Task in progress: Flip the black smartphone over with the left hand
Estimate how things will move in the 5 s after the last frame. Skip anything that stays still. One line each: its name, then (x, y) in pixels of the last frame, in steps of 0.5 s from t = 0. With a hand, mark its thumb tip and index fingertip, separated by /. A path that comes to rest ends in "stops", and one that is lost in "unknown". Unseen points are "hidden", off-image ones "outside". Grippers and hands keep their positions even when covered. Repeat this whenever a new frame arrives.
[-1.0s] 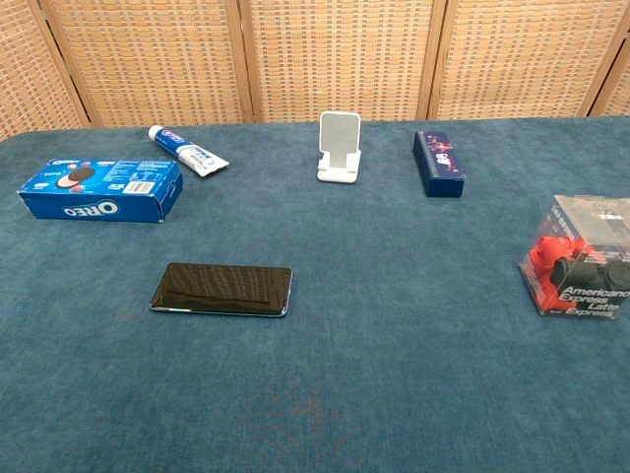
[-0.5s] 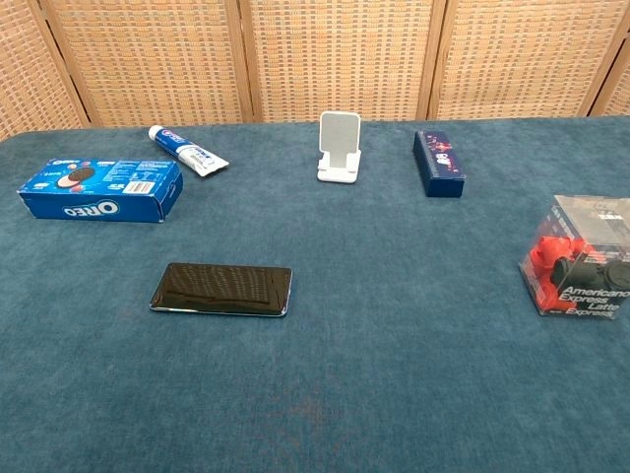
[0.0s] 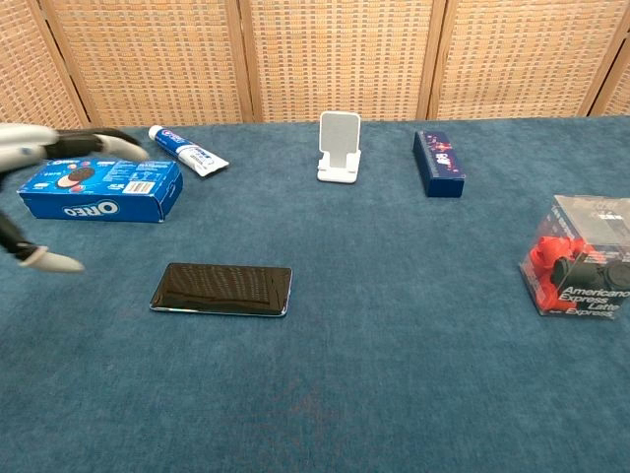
black smartphone with light blue back: (222, 289) (222, 289) (222, 289) (222, 289) (222, 289) (221, 288) (225, 275) (268, 243) (270, 238) (207, 253) (199, 293)
left robot hand: (83, 268)/(148, 158) (209, 304)/(266, 213) (239, 312)/(282, 244) (253, 316)/(286, 260) (261, 321)/(290, 265) (263, 322)/(289, 265) (264, 299)/(286, 243) (295, 242)/(309, 186) (283, 225)/(290, 165) (205, 241)/(206, 152) (125, 204)/(128, 96)

